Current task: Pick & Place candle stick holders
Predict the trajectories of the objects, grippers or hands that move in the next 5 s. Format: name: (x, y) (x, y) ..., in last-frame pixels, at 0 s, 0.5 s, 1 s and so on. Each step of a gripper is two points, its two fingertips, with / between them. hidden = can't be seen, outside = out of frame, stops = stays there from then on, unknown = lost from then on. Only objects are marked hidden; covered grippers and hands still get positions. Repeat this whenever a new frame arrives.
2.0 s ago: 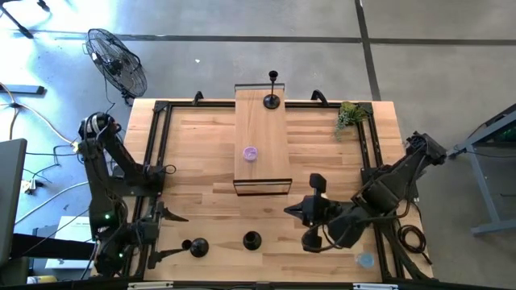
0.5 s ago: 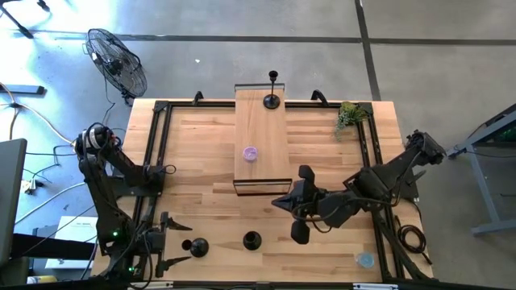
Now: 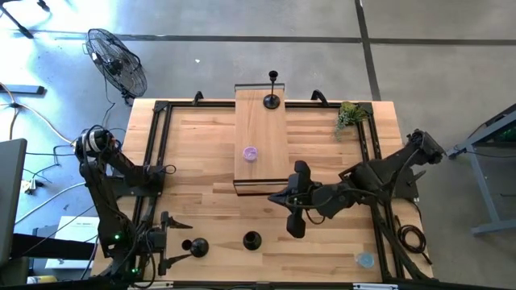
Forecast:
black candlestick holder: (195, 246) (195, 246) (195, 246) (195, 246) (195, 244) (193, 240) (190, 235) (207, 216) (231, 206) (242, 198) (242, 197)
robot's left gripper: (193, 229)/(193, 255) (192, 224)/(192, 250) (192, 225)/(192, 251) (192, 229)/(192, 249) (192, 235)/(192, 243) (191, 238)/(190, 244) (184, 226)/(183, 233) (201, 208)/(200, 215) (225, 192)/(224, 200) (238, 192)/(236, 200) (239, 192)/(237, 200)
robot's right gripper: (269, 198)/(269, 198) (265, 194)/(265, 194) (265, 193)/(265, 193) (265, 193)/(265, 193) (265, 193)/(265, 193) (263, 197)/(263, 197) (262, 204)/(262, 204) (262, 202)/(262, 193) (252, 202)/(253, 184) (235, 200)/(236, 183) (235, 192)/(235, 190)

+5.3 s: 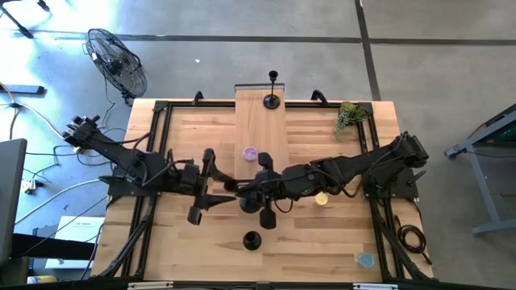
black candlestick holder: (243, 197) (258, 183) (290, 172) (333, 164) (341, 174) (334, 151) (303, 147) (274, 146) (273, 143) (276, 144) (277, 147)
robot's left gripper: (239, 186)/(236, 201) (239, 177)/(233, 206) (234, 198)/(218, 223) (237, 208)/(226, 229) (246, 204)/(240, 226) (249, 191)/(244, 215) (250, 194)/(245, 218) (247, 206)/(239, 229) (244, 207)/(236, 230) (244, 207)/(236, 229) (244, 199)/(238, 221)
robot's right gripper: (235, 190)/(235, 189) (244, 183)/(244, 183) (294, 160)/(294, 159) (327, 158)/(327, 157) (338, 169)/(338, 168) (332, 146)/(332, 145) (301, 141)/(301, 140) (269, 142)/(269, 141) (268, 139)/(268, 139) (273, 142)/(273, 142) (272, 143)/(272, 143)

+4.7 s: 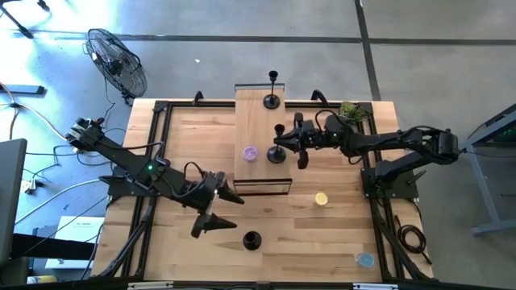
robot's right gripper: (273, 141)/(273, 140) (272, 145)/(272, 142) (273, 148)/(272, 140) (272, 148)/(271, 137) (273, 147)/(272, 135) (270, 143)/(269, 130) (269, 134)/(268, 120) (309, 137)/(308, 123) (323, 166)/(321, 151) (327, 189)/(328, 176) (324, 201)/(327, 190)

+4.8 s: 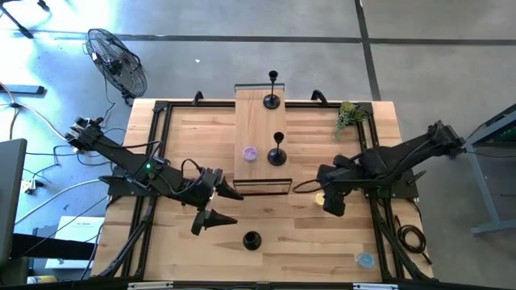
robot's left gripper: (244, 200)/(238, 223) (244, 200)/(238, 223) (244, 199)/(238, 221) (244, 197)/(239, 220) stops
robot's right gripper: (324, 197)/(327, 185) (318, 206)/(322, 195) (321, 209)/(326, 200) (318, 200)/(324, 190) (327, 198)/(334, 188) (323, 205)/(329, 194) (324, 207)/(329, 193) (327, 204)/(332, 187) (328, 206)/(331, 189) (320, 208)/(319, 191) (321, 211)/(320, 195)

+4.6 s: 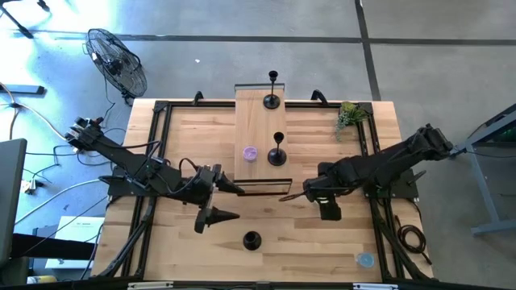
robot's right gripper: (322, 207)/(320, 190) (321, 210)/(320, 194) (319, 207)/(318, 191) (318, 205)/(317, 189) (319, 208)/(318, 192) (319, 208)/(318, 192) (318, 209)/(317, 193) (319, 210)/(318, 195) stops

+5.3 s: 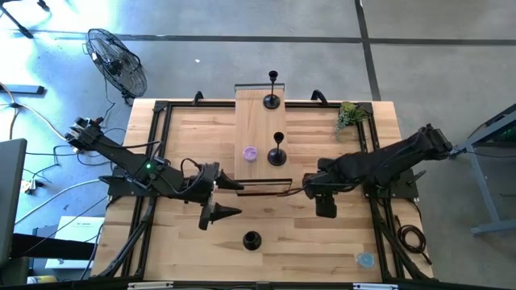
yellow candle: hidden hidden (292, 180) (280, 182) (278, 182) (277, 182) (277, 183) (276, 183) (273, 182) (271, 182) (237, 144)
robot's left gripper: (244, 189)/(242, 212) (243, 164)/(247, 190) (263, 166)/(264, 189) (273, 175)/(272, 199) (277, 174)/(276, 198) (281, 176)/(281, 199) (282, 177)/(282, 196) (283, 179)/(283, 193) (283, 178)/(283, 192) (278, 178)/(278, 193) (242, 132)/(250, 148)
robot's right gripper: (317, 200)/(317, 188) (303, 187)/(304, 173) (289, 191)/(289, 177) (279, 191)/(278, 176) (275, 190)/(274, 176) (275, 190)/(273, 176) (275, 190)/(274, 176) (275, 192)/(273, 177) (268, 191)/(266, 170) (289, 191)/(282, 166) (318, 203)/(308, 175)

